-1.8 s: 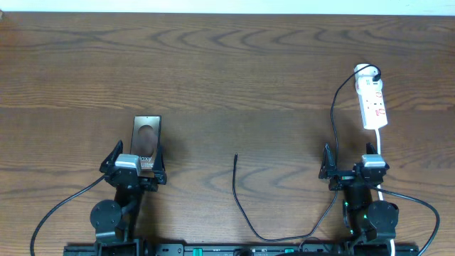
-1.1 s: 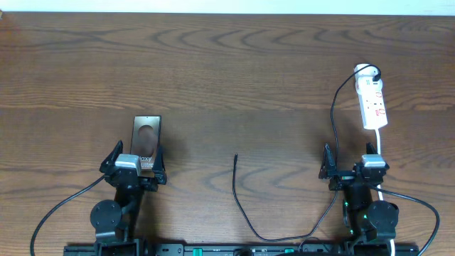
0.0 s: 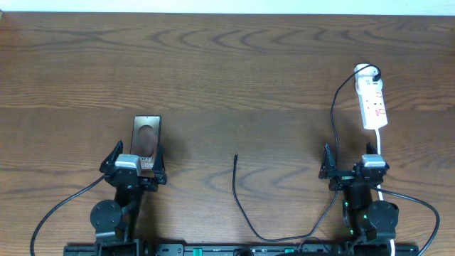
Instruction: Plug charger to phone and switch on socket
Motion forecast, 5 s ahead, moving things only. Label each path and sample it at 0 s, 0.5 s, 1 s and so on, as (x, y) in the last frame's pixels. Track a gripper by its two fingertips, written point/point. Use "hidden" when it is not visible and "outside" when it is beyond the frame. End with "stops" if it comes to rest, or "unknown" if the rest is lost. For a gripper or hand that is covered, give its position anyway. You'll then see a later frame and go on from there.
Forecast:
robot's left gripper: (124, 144)/(160, 149) (124, 144)/(160, 149) (124, 144)/(160, 149) (124, 144)/(160, 149) (124, 144)/(160, 149) (124, 144)/(160, 149) (125, 141)/(161, 147) (119, 115)/(155, 117) (118, 115)/(151, 113) (120, 120)/(155, 117) (123, 129)/(157, 127)

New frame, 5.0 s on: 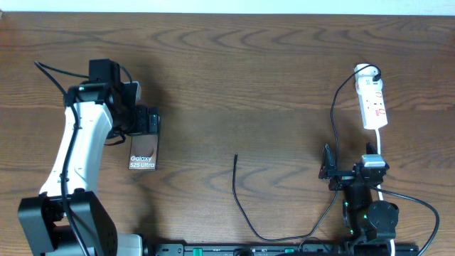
robot's left gripper: (123, 129)/(157, 127) (124, 139)/(156, 138) (126, 141)/(158, 141) (130, 141)/(161, 142) (130, 139)/(161, 140) (130, 140)/(161, 142) (131, 143)/(162, 145) stops

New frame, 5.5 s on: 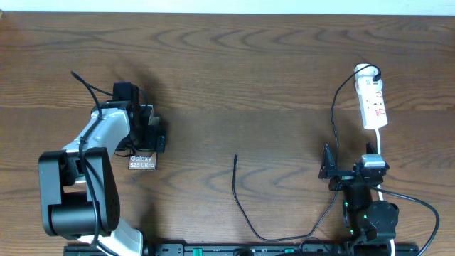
Galaxy smartphone: (145, 143) (145, 143) (145, 143) (144, 143) (144, 143) (144, 143) (144, 143) (144, 143) (144, 145) (142, 135) (158, 129)
robot's left gripper: (129, 146)/(161, 148) (129, 143)/(161, 145) (131, 143)/(159, 145) (132, 143)/(158, 144) (134, 143)/(156, 144) (134, 143)/(156, 144) (134, 143)/(156, 144) (134, 143)/(156, 144) (134, 143)/(157, 145) (131, 134)/(154, 136) (155, 128)/(176, 124)

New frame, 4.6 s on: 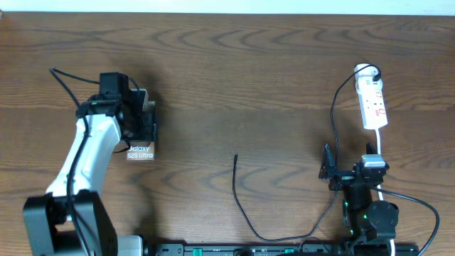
Galaxy smartphone: (141, 131) (164, 128) (187, 126) (198, 122) (199, 121) (198, 123) (187, 134) (176, 143) (173, 145) (177, 147) (187, 148)
robot's left gripper: (132, 130)/(155, 131) (166, 128)/(184, 121) (192, 133)/(196, 108) (199, 133)/(199, 104) (200, 132)/(199, 104) (200, 133)/(199, 104) (184, 144)/(189, 119) (172, 156)/(179, 131) (169, 156)/(177, 132) (174, 158)/(181, 134) (186, 160)/(191, 135)
robot's right gripper: (327, 146)/(365, 145) (327, 146)/(365, 145) (327, 146)/(365, 145) (327, 146)/(365, 145) (327, 146)/(365, 145) (327, 146)/(365, 145) (327, 146)/(365, 145) (319, 147)/(354, 145) (314, 142)/(345, 136) (268, 104)/(280, 111) (221, 125)/(235, 136)

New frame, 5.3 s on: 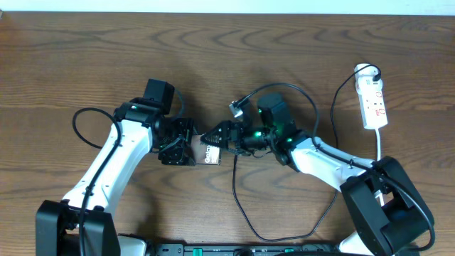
Galaxy smartphone: (193, 149) (200, 151) (201, 151) (199, 151) (202, 149) (216, 136) (232, 112) (229, 95) (213, 99) (196, 104) (191, 111)
robot's left gripper: (193, 161)/(197, 136) (200, 162)/(203, 138) (201, 162)/(205, 137) (201, 162)/(204, 137) (201, 165)/(208, 134) (195, 132)/(203, 103) (185, 122)/(191, 97) (182, 118)/(184, 99) (192, 113)/(191, 93) (190, 110)/(187, 88) (188, 105)/(184, 84)
robot's right gripper: (203, 139)/(219, 146) (195, 148)/(209, 152) (197, 148)/(206, 150) (202, 149)/(202, 149) (203, 148)/(203, 148) (218, 137)/(218, 137) (244, 108)/(244, 108) (236, 94)/(236, 95) (212, 102)/(212, 102) (197, 105)/(197, 105) (197, 111)/(198, 111)

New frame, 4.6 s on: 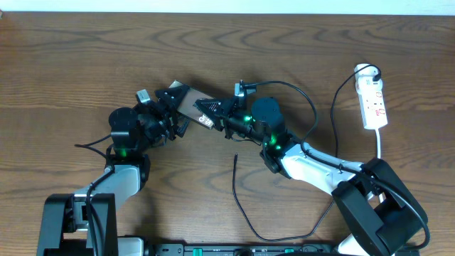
Galaxy smartphone: (193, 105) (191, 112) (191, 112) (189, 112) (188, 111) (166, 110) (148, 128) (146, 135) stops
robot's left gripper: (189, 109)/(186, 87) (188, 105)/(184, 84) (188, 101)/(185, 89) (186, 97)/(185, 96) (185, 97)/(185, 96) (155, 96)/(155, 95) (140, 110)/(139, 109) (146, 116)/(145, 115) stops
robot's right gripper: (197, 104)/(197, 104) (196, 112)/(196, 112) (196, 112)/(196, 112) (195, 111)/(195, 112) (189, 105)/(194, 123) (202, 87)/(207, 108) (209, 105)/(218, 126) (213, 125)/(236, 143) (221, 149)/(252, 163) (222, 158)/(255, 169) (229, 159)/(260, 171)

